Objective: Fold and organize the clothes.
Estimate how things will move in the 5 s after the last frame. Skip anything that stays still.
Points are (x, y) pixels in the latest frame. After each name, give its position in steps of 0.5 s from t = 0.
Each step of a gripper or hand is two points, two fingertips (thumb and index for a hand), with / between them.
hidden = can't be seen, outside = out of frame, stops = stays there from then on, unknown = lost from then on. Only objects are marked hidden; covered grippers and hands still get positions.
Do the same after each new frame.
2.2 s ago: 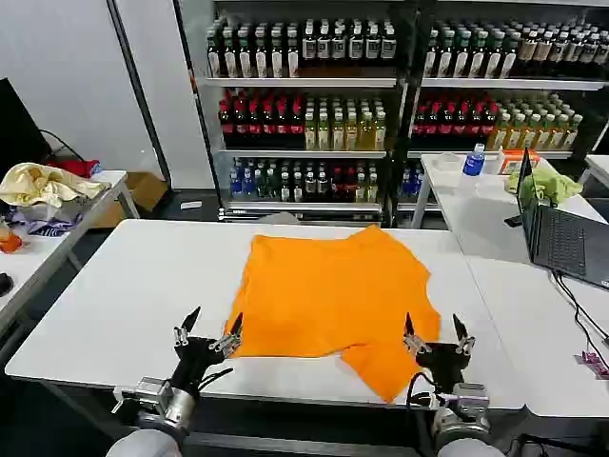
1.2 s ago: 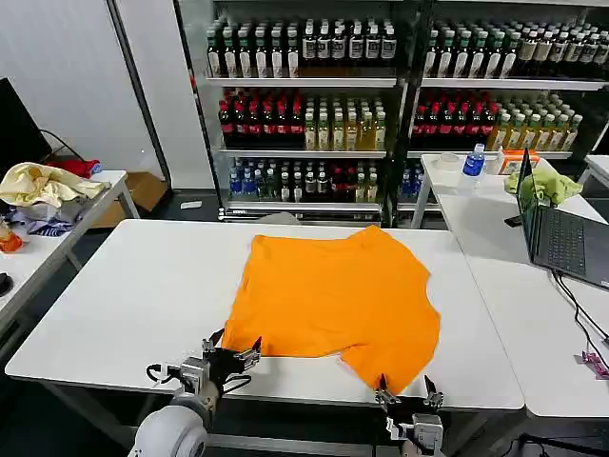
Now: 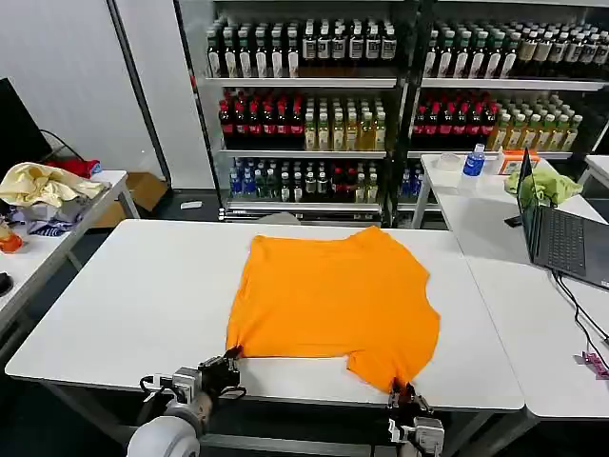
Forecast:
orange T-shirt: (338, 303) (340, 306) (342, 314) (343, 317) (344, 318) (344, 318) (344, 318) (345, 317) (346, 314) (345, 309) (345, 305)
human hand: outside (603, 232)/(594, 235) (576, 247)/(560, 249) (570, 249)/(552, 251) (570, 248)/(552, 250) (569, 247)/(550, 249) (569, 246)/(550, 248) (570, 245)/(551, 247) (570, 232)/(551, 234) (568, 215)/(549, 218) (566, 218)/(547, 220)
robot's left gripper: (241, 344)/(242, 344) (231, 334)/(233, 334) (209, 338)/(243, 342) (228, 358)/(262, 364) (247, 371)/(257, 373) (255, 374)/(256, 374) (255, 375)/(256, 375) (243, 367)/(244, 367) (225, 352)/(226, 352) (230, 342)/(231, 342) (241, 330)/(241, 330)
robot's right gripper: (397, 381)/(397, 381) (410, 368)/(410, 368) (410, 360)/(451, 362) (410, 372)/(451, 373) (413, 380)/(453, 381) (425, 388)/(425, 388) (413, 391)/(413, 391) (423, 382)/(423, 382) (437, 364)/(437, 364) (429, 348)/(429, 348) (418, 326)/(418, 326)

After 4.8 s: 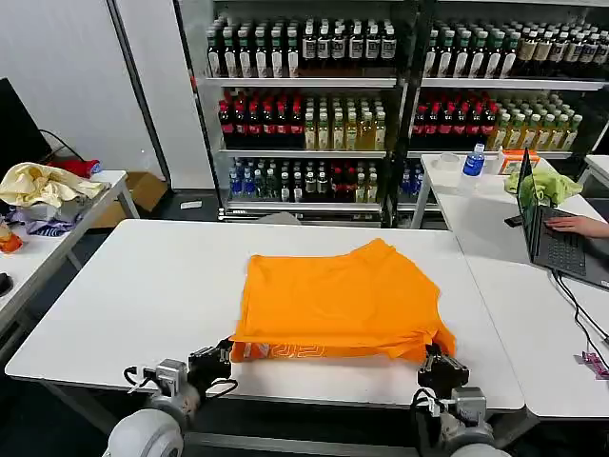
orange T-shirt: (345, 306) (344, 304) (344, 304) (344, 304) (344, 304) (344, 304) (344, 304) (337, 311) (330, 324) (328, 336) (329, 337)
robot's left gripper: (237, 334)/(237, 334) (242, 329)/(243, 329) (227, 330)/(257, 335) (225, 334)/(256, 340) (226, 341)/(257, 346) (229, 344)/(252, 349) (243, 353)/(245, 354) (238, 359)/(240, 360) (221, 371)/(222, 371) (191, 364)/(226, 371) (183, 342)/(217, 347)
robot's right gripper: (423, 336)/(423, 336) (412, 316)/(412, 316) (399, 319)/(410, 316) (391, 321)/(423, 314) (414, 328)/(447, 323) (417, 341)/(450, 337) (428, 345)/(428, 345) (421, 352)/(421, 352) (419, 370)/(419, 370) (409, 373)/(445, 367) (414, 340)/(450, 335)

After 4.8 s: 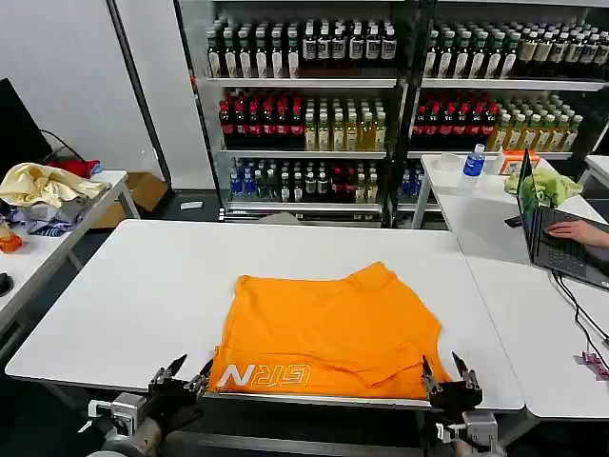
orange T-shirt: (329, 337) (329, 337) (329, 337) (329, 337) (329, 337) (327, 336) (322, 334) (321, 335) (321, 339) (320, 348) (320, 352)
robot's left gripper: (183, 352)/(218, 358) (190, 323)/(223, 326) (209, 290)/(238, 293) (221, 272)/(249, 274) (249, 279)/(250, 279) (252, 283)/(253, 283) (244, 280)/(244, 280) (243, 279)/(243, 279) (241, 295)/(241, 295) (235, 318)/(235, 318) (233, 326)/(233, 326)
robot's right gripper: (417, 355)/(454, 350) (398, 314)/(431, 310) (377, 276)/(405, 272) (373, 263)/(400, 260) (374, 267)/(385, 266) (377, 271)/(377, 271) (380, 261)/(380, 261) (387, 248)/(387, 248) (395, 267)/(395, 267) (400, 298)/(400, 298) (410, 306)/(410, 306)

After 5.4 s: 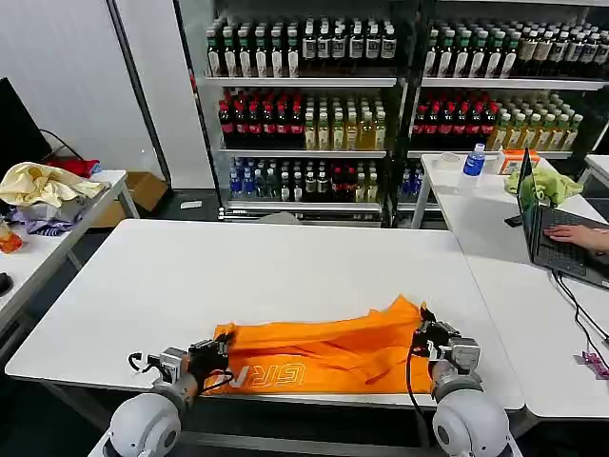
orange T-shirt: (322, 353) (322, 355) (322, 355) (322, 355) (322, 355) (308, 352) (284, 346) (260, 341) (266, 341) (280, 343) (282, 345)
robot's left gripper: (234, 331)/(234, 331) (219, 332)/(249, 339) (216, 327)/(247, 332) (211, 341)/(240, 341) (234, 351)/(234, 351) (219, 342)/(219, 342) (154, 308)/(154, 308) (176, 288)/(176, 288) (239, 295)/(239, 295) (268, 314)/(294, 307) (288, 317)/(314, 313)
robot's right gripper: (421, 308)/(421, 308) (402, 322)/(436, 323) (399, 327)/(433, 327) (405, 339)/(440, 339) (410, 342)/(446, 342) (413, 338)/(449, 338) (415, 335)/(451, 335) (416, 338)/(453, 338) (417, 337)/(453, 338) stops

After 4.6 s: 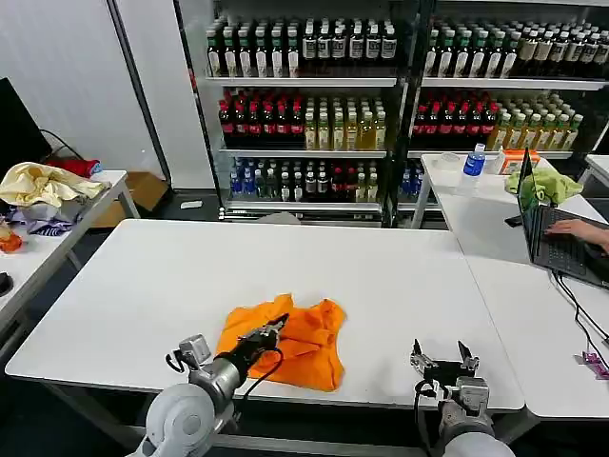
orange T-shirt: (283, 344) (282, 346) (282, 346) (282, 346) (282, 346) (289, 346) (289, 346) (211, 311) (113, 267) (144, 295) (194, 316)
human hand: (565, 222)/(547, 228) (562, 227)/(543, 234) (562, 229)/(542, 236) (561, 231)/(541, 237) (561, 231)/(542, 237) (554, 226)/(542, 238) (559, 234)/(541, 241) (561, 238)/(541, 246) (562, 240)/(542, 252) stops
robot's left gripper: (275, 317)/(301, 311) (286, 317)/(312, 313) (229, 313)/(256, 308) (227, 321)/(252, 314) (231, 325)/(255, 318) (253, 325)/(253, 325) (250, 319)/(250, 319) (192, 291)/(192, 291) (93, 214)/(93, 214) (171, 276)/(172, 276) (244, 303)/(245, 303)
robot's right gripper: (415, 338)/(452, 339) (411, 338)/(447, 339) (411, 336)/(447, 337) (413, 337)/(450, 338) (419, 336)/(456, 337) (419, 336)/(455, 338) (417, 337)/(454, 338) (420, 333)/(457, 334) (420, 329)/(457, 330) (426, 334)/(463, 335) (429, 338)/(466, 339)

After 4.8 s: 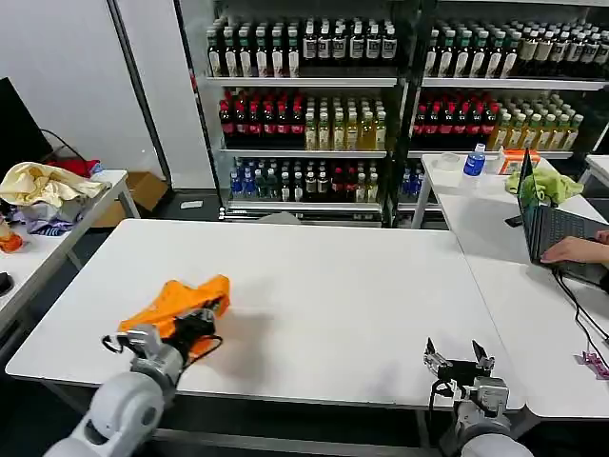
orange T-shirt: (180, 316) (216, 315) (247, 315) (255, 316) (255, 316) (255, 316) (255, 316) (258, 316) (270, 318) (300, 324) (312, 327)
human hand: (562, 241)/(542, 254) (562, 239)/(542, 252) (562, 234)/(542, 245) (561, 220)/(541, 224) stops
robot's left gripper: (222, 295)/(223, 295) (270, 311)/(271, 311) (290, 290)/(320, 290) (281, 287)/(311, 288) (208, 283)/(239, 282) (182, 281)/(214, 280) (177, 284)/(208, 282) (177, 287)/(209, 284) (177, 286)/(208, 284) (187, 287)/(218, 285) (204, 292)/(234, 293)
robot's right gripper: (428, 337)/(466, 338) (428, 338)/(466, 340) (428, 335)/(465, 337) (414, 327)/(451, 328) (370, 309)/(403, 310) (300, 304)/(330, 306) (295, 320)/(295, 320) (306, 330)/(306, 330) (321, 329)/(321, 329) (357, 329)/(357, 329) (363, 330)/(396, 328)

